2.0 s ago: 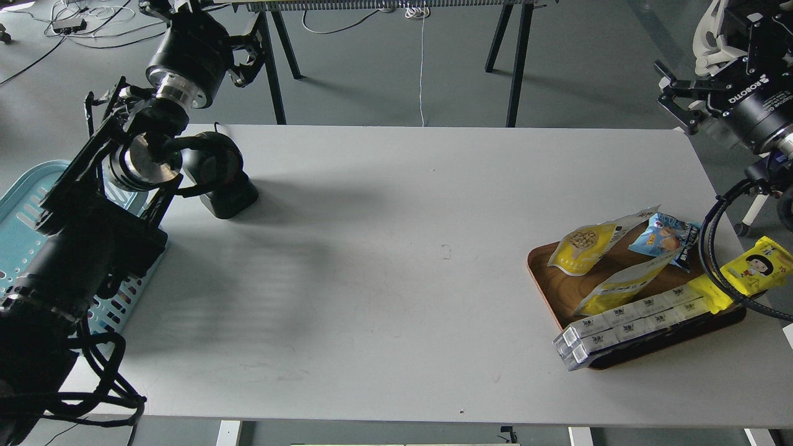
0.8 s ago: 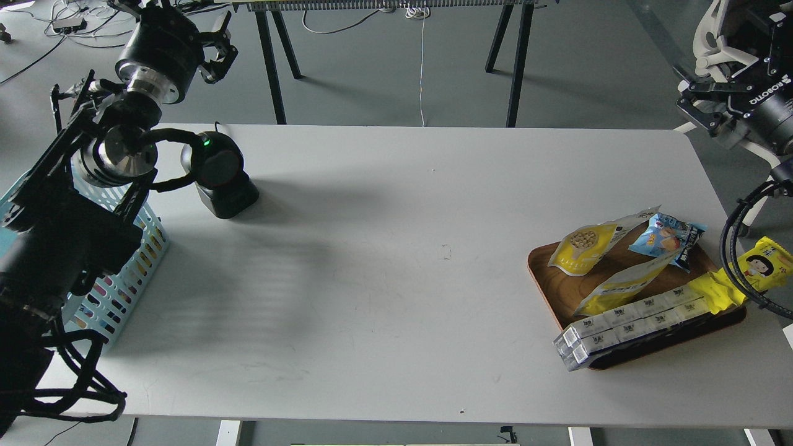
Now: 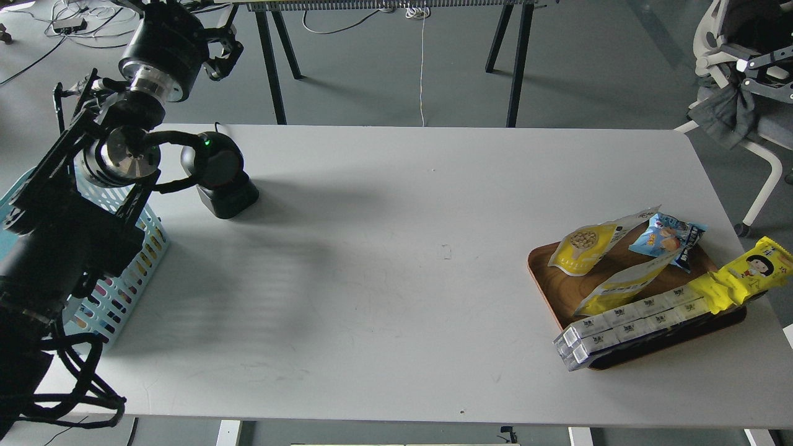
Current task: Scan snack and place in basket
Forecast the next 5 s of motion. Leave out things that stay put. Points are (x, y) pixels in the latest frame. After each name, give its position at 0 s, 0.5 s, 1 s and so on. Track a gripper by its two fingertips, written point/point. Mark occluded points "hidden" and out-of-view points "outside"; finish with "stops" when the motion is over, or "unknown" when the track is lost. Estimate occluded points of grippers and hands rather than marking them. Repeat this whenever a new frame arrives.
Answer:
yellow and white snack pouch: (595, 243) (595, 243) (595, 243) (595, 243) (594, 238) (592, 203) (499, 94) (380, 168) (329, 224) (325, 238) (328, 235)
robot's left gripper: outside/(242, 22) outside/(233, 15) outside/(230, 21) stops
robot's right gripper: outside/(724, 51) (605, 12)/(628, 77) (632, 160)/(663, 215) (612, 190)/(633, 235) (614, 227)/(614, 227) (615, 175)/(615, 175) (537, 48)/(537, 48) (395, 141)/(395, 141) (350, 197)/(350, 198) (345, 209)/(345, 209) (349, 205)/(350, 205)

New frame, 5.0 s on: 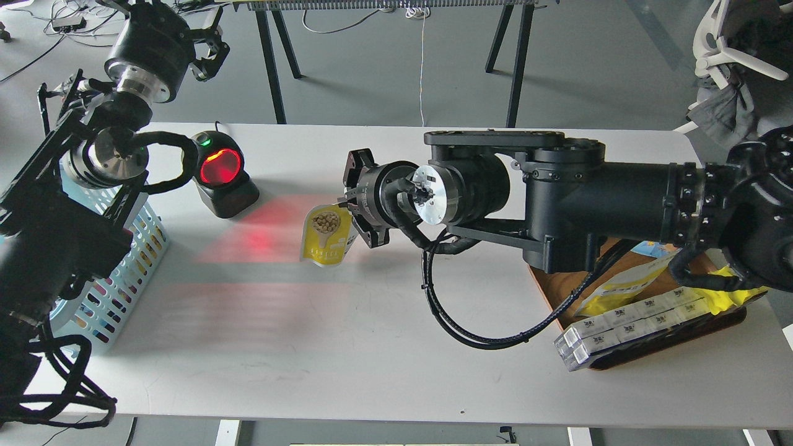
yellow and white snack pouch: (328, 234) (355, 223) (379, 213) (379, 213) (379, 213) (379, 213) (379, 213) (379, 213) (379, 212) (383, 203) (385, 192)
robot's left gripper: outside/(228, 23) outside/(227, 25) outside/(227, 26) outside/(216, 26) outside/(144, 20) (224, 119)/(174, 85) (349, 164)/(311, 117) (398, 198)/(364, 160) (383, 194)/(364, 178) (368, 185)/(368, 185) (373, 175)/(373, 175)
robot's right gripper: (350, 205)/(350, 205) (372, 199)/(372, 201) (387, 149)/(397, 203) (457, 35)/(452, 99) outside/(604, 18) (721, 49)/(660, 88) (736, 51)/(672, 87) (738, 53)/(674, 89) (736, 59)/(673, 94) (730, 60)/(667, 95) (729, 61)/(666, 95)

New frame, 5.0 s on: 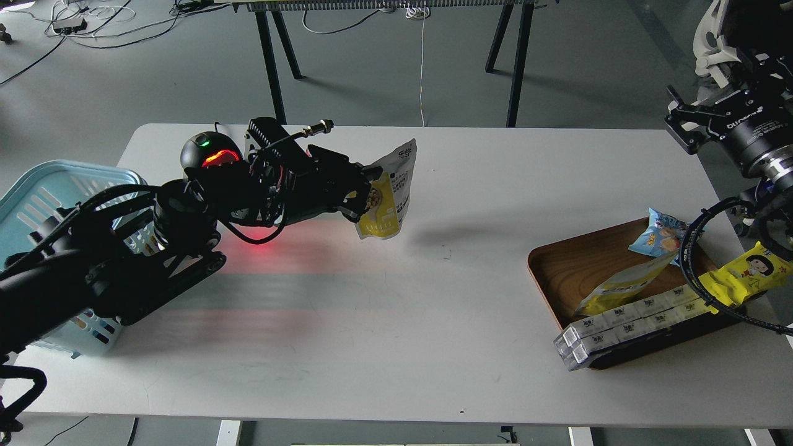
yellow and white snack pouch: (385, 192) (351, 193) (346, 191) (338, 192) (296, 205) (279, 207) (248, 190) (144, 119) (15, 147) (20, 218) (22, 274)
robot's left gripper: (373, 175)/(373, 175) (336, 169)/(336, 169) (310, 175)/(310, 175) (313, 181)/(313, 181) (276, 192)/(276, 192) (267, 189)/(267, 189) (232, 165)/(232, 165) (104, 87)/(104, 87) outside outside outside
robot's right gripper: (729, 61)/(666, 95) (720, 63)/(658, 96) (717, 61)/(655, 95) (716, 59)/(655, 94) (707, 62)/(647, 96) (707, 61)/(646, 95) (707, 60)/(646, 94) (707, 59)/(646, 93) (706, 59)/(645, 94) (702, 62)/(643, 97) (700, 64)/(641, 99)

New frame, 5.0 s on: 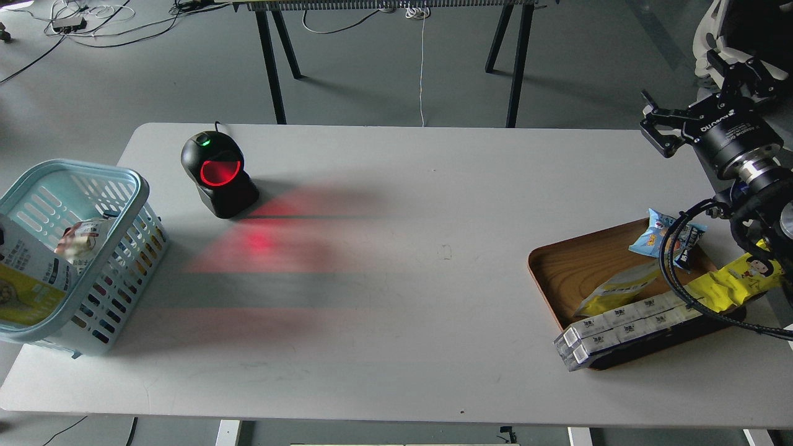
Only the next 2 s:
robot's left gripper: outside outside outside outside/(214, 31) (164, 12)/(218, 61)
robot's right gripper: (700, 64)/(641, 99) (697, 57)/(638, 93) (682, 54)/(625, 93) (660, 39)/(606, 86) (665, 40)/(610, 85)

